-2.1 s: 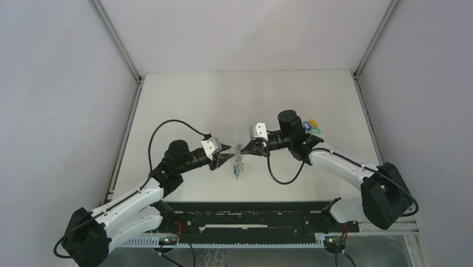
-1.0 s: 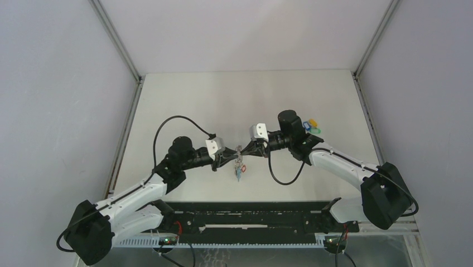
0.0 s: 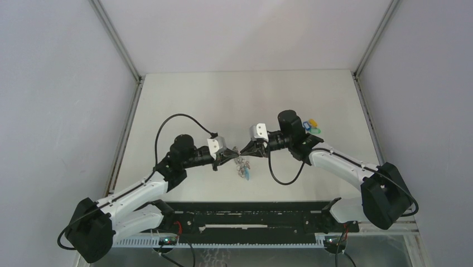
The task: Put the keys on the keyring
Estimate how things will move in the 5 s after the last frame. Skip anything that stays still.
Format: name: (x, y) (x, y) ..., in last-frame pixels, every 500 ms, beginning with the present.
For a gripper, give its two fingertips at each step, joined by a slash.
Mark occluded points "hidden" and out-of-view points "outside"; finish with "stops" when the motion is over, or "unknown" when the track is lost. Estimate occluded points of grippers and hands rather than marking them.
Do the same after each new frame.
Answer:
metal keyring with tagged keys: (242, 164) (240, 161) (238, 158) (237, 154) stops
key with yellow tag: (313, 123) (313, 123) (313, 123) (313, 123) (313, 123) (313, 123) (313, 123) (319, 122) (310, 140) (297, 160) (285, 160)
robot's left gripper: (239, 154)/(239, 154) (236, 148)/(236, 148) (235, 143)/(235, 143) stops
robot's right gripper: (241, 153)/(241, 152) (252, 140)/(258, 129) (279, 120)/(300, 112) (302, 118)/(321, 121) (312, 116)/(323, 119) (315, 124)/(320, 125) (317, 124)/(318, 125) (322, 123)/(322, 123) (310, 134)/(310, 134) (301, 161)/(302, 161) (282, 153)/(283, 153)

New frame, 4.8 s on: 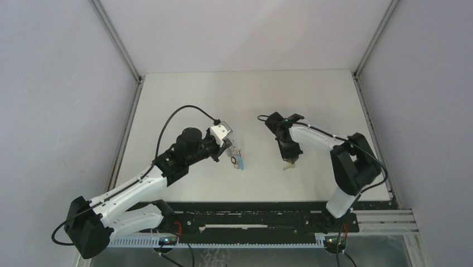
key with yellow tag: (290, 165) (277, 152) (276, 152) (276, 152) (276, 152) (272, 155) (268, 158) (269, 157) (270, 156) (272, 157) (275, 160)
robot's right gripper: (293, 162)/(293, 162) (273, 147)/(275, 147) (276, 149)/(283, 148) (273, 149)/(281, 149) (271, 145)/(280, 145) (267, 152)/(275, 151) (266, 154)/(272, 153) (269, 157)/(272, 155) (269, 157)/(270, 157) (277, 156)/(278, 156) (287, 165)/(287, 165)

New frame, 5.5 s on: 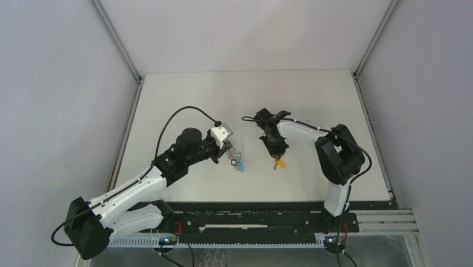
robot's right gripper: (278, 158)/(278, 158) (273, 154)/(275, 153) (274, 155)/(278, 154) (270, 153)/(272, 152) (271, 153)/(272, 153) (270, 150)/(270, 149) (272, 157)/(272, 156) (270, 157)/(271, 157) (269, 153)/(273, 151) (272, 159)/(275, 158) (268, 155)/(271, 153)

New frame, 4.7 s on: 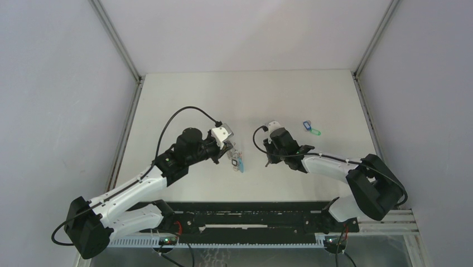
robot's right gripper: (268, 155)/(270, 154) (269, 155)/(271, 154) (271, 157)/(271, 157) (270, 151)/(270, 151) (278, 161)/(278, 160) (271, 158)/(272, 158) (269, 157)/(273, 155) (272, 163)/(276, 161) (269, 160)/(272, 159) stops

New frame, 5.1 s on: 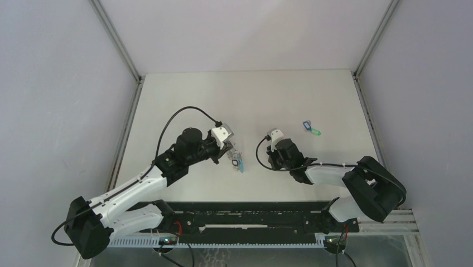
metal keyring with tagged keys: (235, 155) (235, 155) (235, 155) (235, 155) (235, 155) (235, 155) (235, 155) (235, 157) (236, 161) (238, 166) (239, 167)
key with yellow tag: hidden hidden hidden hidden hidden hidden hidden (263, 151) (257, 153) (249, 156) hidden
robot's left gripper: (233, 146)/(233, 146) (233, 146)/(233, 146) (233, 146)/(233, 146) (233, 146)/(233, 146) (233, 146)/(233, 146) (233, 146)/(233, 146) (232, 146)/(232, 146) (234, 147)/(234, 147) (234, 152)/(234, 152) (237, 157)/(237, 157) (239, 158)/(239, 158)
robot's right gripper: (269, 158)/(271, 157) (268, 158)/(270, 157) (267, 159)/(268, 158) (266, 159)/(267, 159) (264, 161)/(266, 160) (263, 160)/(264, 160) (264, 160)/(264, 160) (261, 145)/(261, 145) (254, 146)/(254, 146) (248, 154)/(248, 154) (246, 154)/(246, 153)

